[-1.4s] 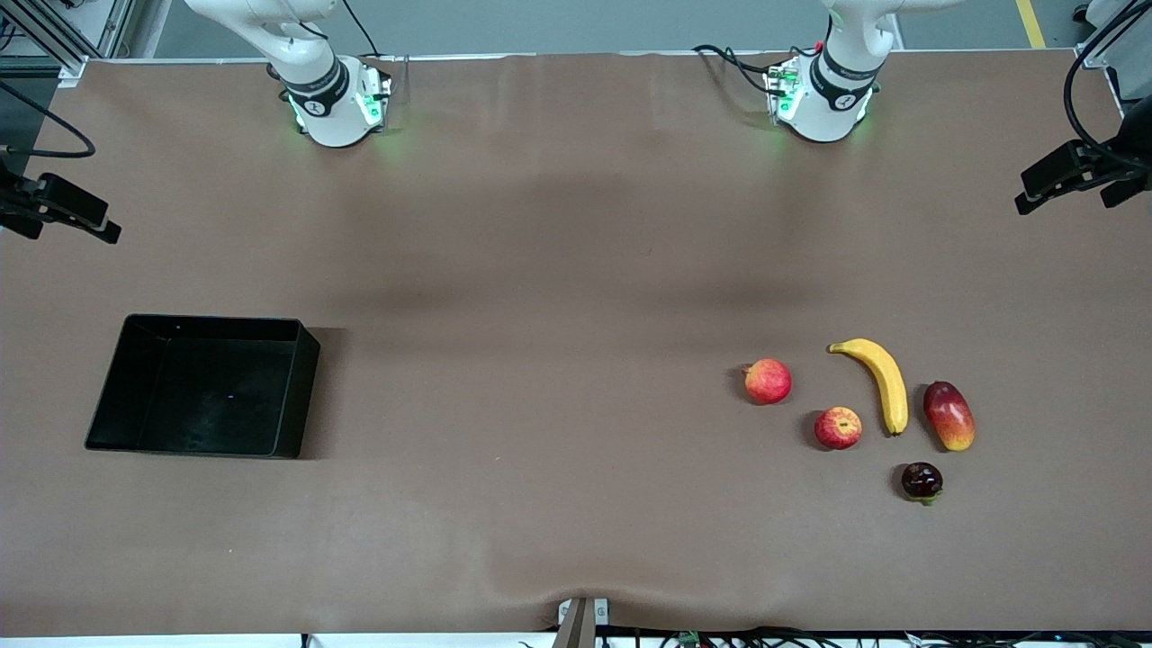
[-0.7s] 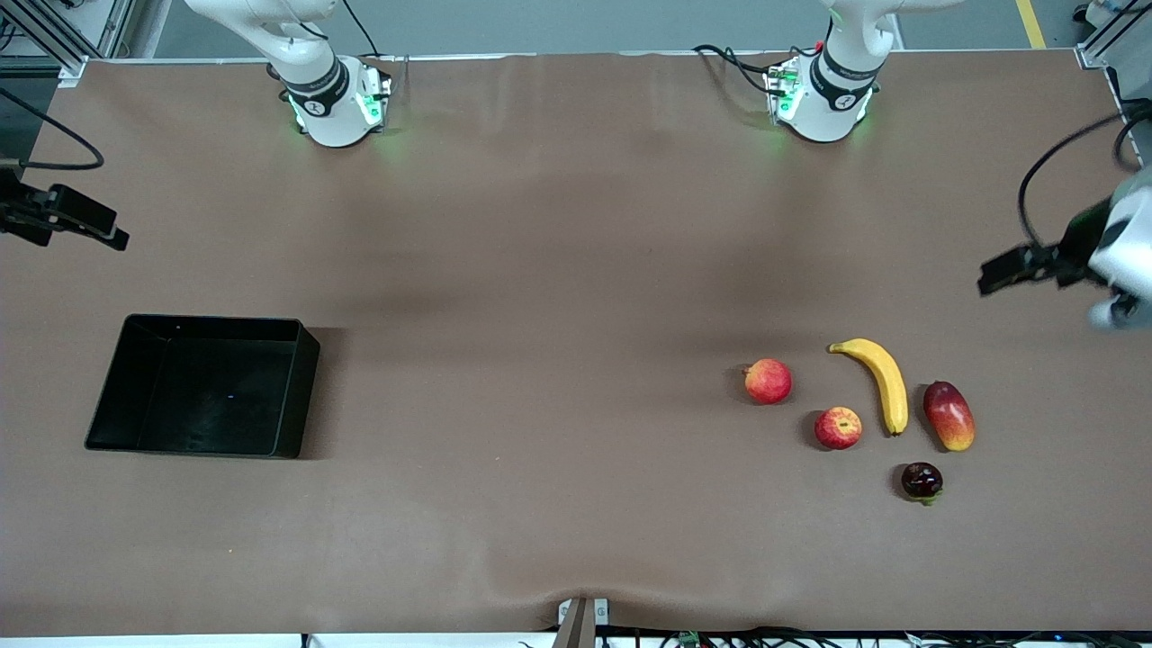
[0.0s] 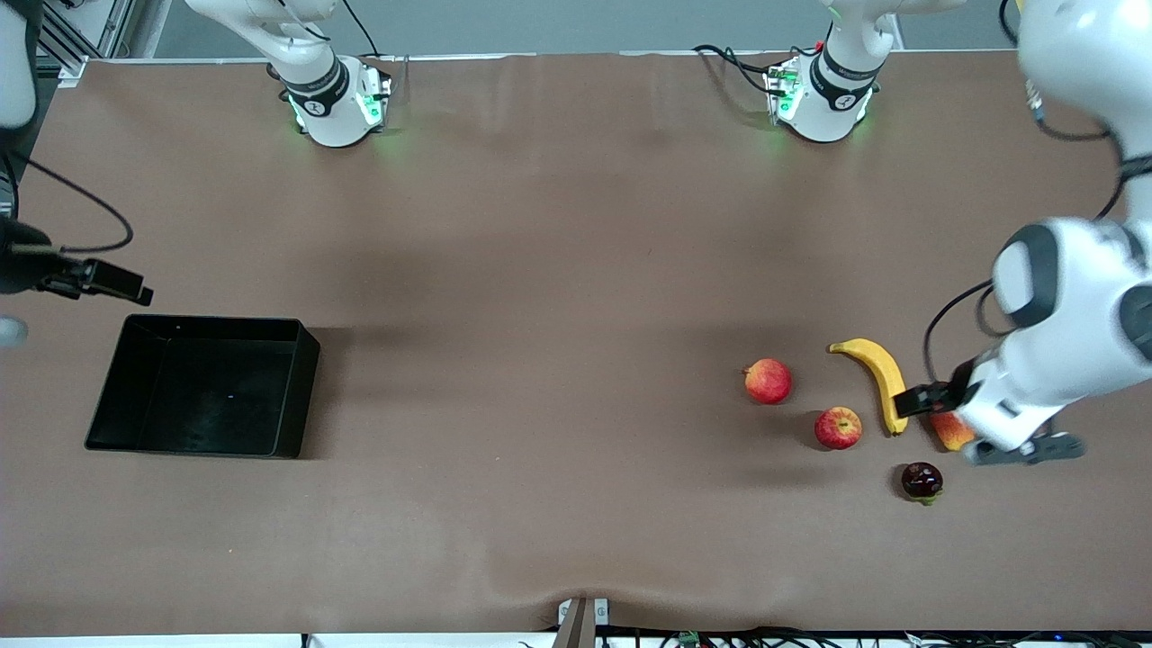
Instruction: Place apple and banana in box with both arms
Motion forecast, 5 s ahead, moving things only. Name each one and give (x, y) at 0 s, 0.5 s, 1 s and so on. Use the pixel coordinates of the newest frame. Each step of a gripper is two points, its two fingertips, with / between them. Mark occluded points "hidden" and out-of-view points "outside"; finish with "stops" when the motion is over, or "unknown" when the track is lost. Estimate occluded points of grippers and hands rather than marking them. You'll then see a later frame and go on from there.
black box: (203, 385) (203, 385) (203, 385) (203, 385) (203, 385) (210, 384) (231, 382) (295, 377) (453, 355) (572, 327) (619, 322)
red apple: (837, 428) (837, 428) (837, 428) (837, 428) (835, 427) (828, 421) (813, 405) (801, 391) (817, 371) (813, 354) (792, 340)
robot's left gripper: (899, 414)/(958, 409) (828, 441)/(878, 437) (821, 437)/(870, 433) (815, 430)/(852, 428) (810, 431)/(849, 429) (814, 425)/(856, 425) (788, 402)/(833, 406) (780, 392)/(826, 392) (797, 370)/(845, 368) (793, 356)/(840, 351) (763, 340)/(809, 338)
robot's right gripper: (80, 293)/(145, 299) (42, 329)/(97, 337) (72, 368)/(121, 371) (92, 386)/(140, 381) (113, 382)/(156, 376) (136, 378)/(146, 377) (137, 382)/(139, 382) (215, 385)/(216, 385) (362, 366)/(363, 366) (485, 326)/(487, 326) (526, 314)/(533, 314)

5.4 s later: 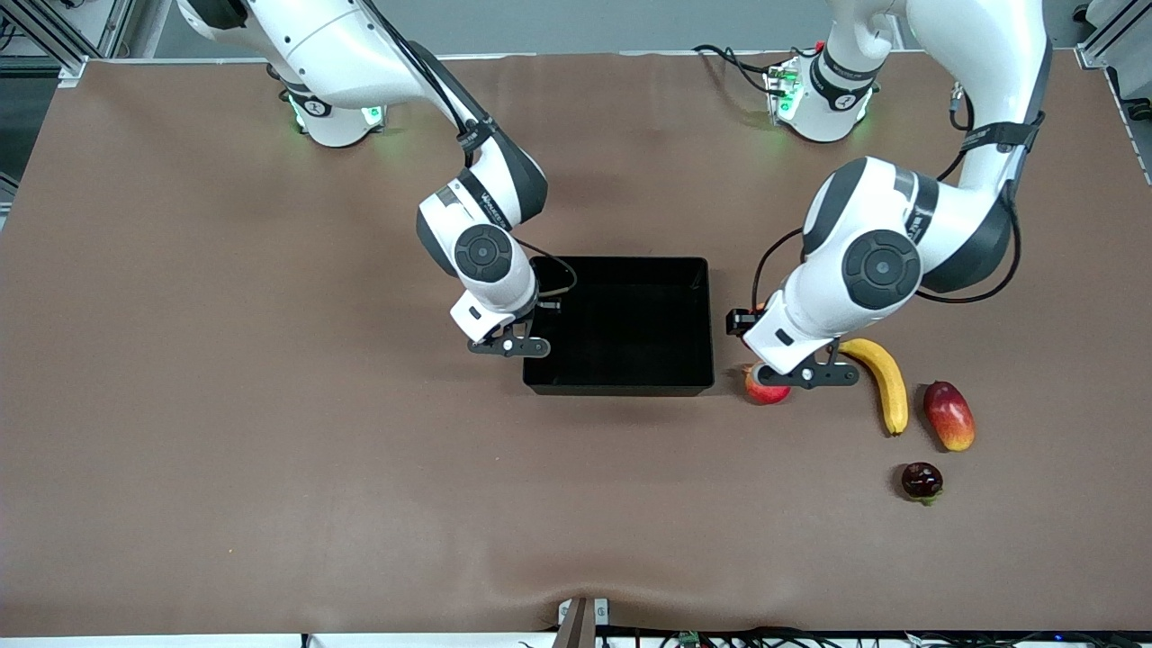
robot's left gripper: (739, 332)/(783, 331) (681, 322)/(723, 317) (637, 315)/(674, 307) (637, 315)/(671, 304) (632, 324)/(677, 310) (690, 354)/(741, 331) (845, 380)/(895, 354) (885, 390)/(922, 363) (870, 393)/(906, 372) (880, 393)/(895, 385) (874, 392)/(893, 385)
robot's right gripper: (510, 318)/(544, 319) (445, 330)/(498, 331) (298, 357)/(355, 355) (162, 323)/(222, 318) (101, 258)/(164, 255) (69, 224)/(138, 223) (56, 231)/(126, 231) (71, 226)/(141, 227) (49, 222)/(121, 225) stops

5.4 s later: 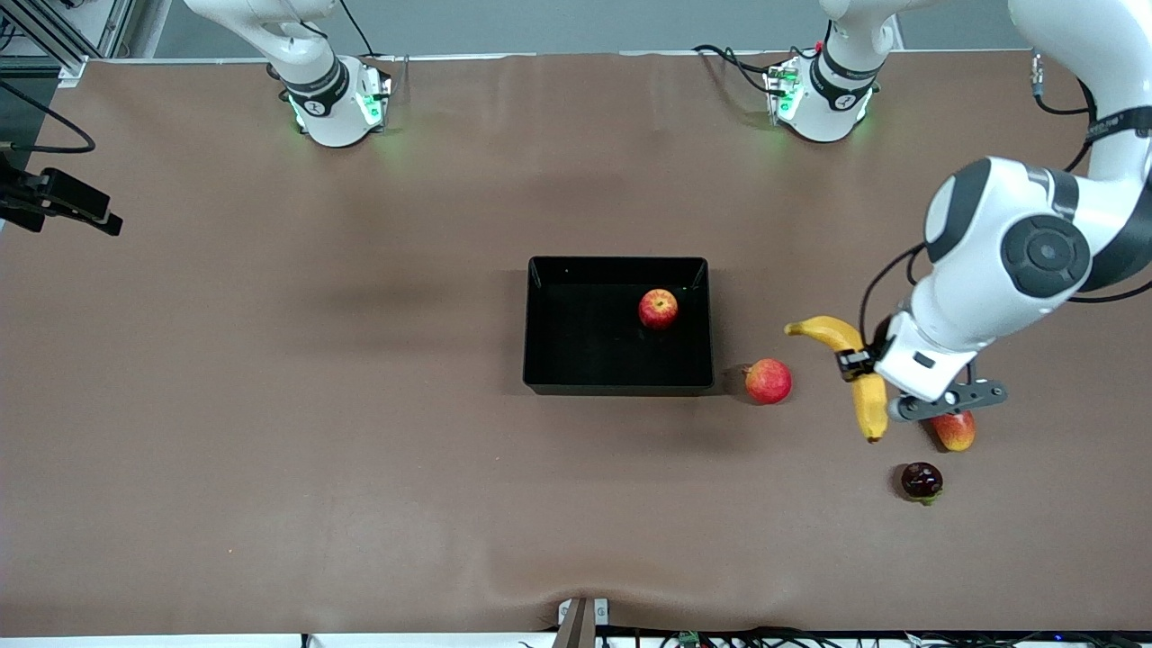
yellow banana: (853, 369) (758, 363) (689, 347) (642, 329) (621, 322) (604, 324) (587, 325) stops
robot's left gripper: (847, 376)/(870, 372) (748, 367)/(771, 363) (687, 353)/(708, 349) (640, 333)/(660, 328) (617, 324)/(637, 319) (594, 324)/(613, 321) (583, 330)/(601, 328) (573, 335)/(607, 331) (632, 382)/(686, 369) (807, 398)/(866, 373) (892, 386)/(956, 362)

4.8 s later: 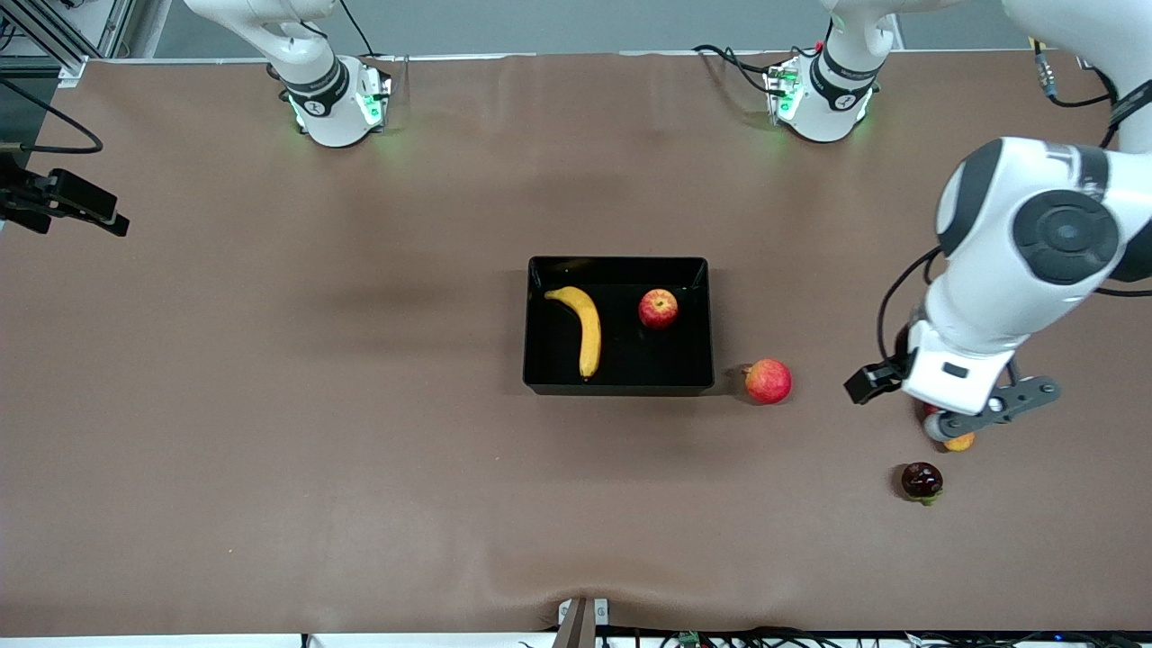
robot's left gripper: (861, 398)/(922, 373) (952, 358)/(1020, 338) (970, 311)/(1049, 299) (985, 249)/(1066, 239) (973, 256)/(1052, 247) (965, 260)/(1044, 252) (961, 264)/(1040, 257) (960, 264)/(1038, 257) (951, 277)/(1027, 270) (957, 265)/(1037, 259) (952, 265)/(1033, 261)

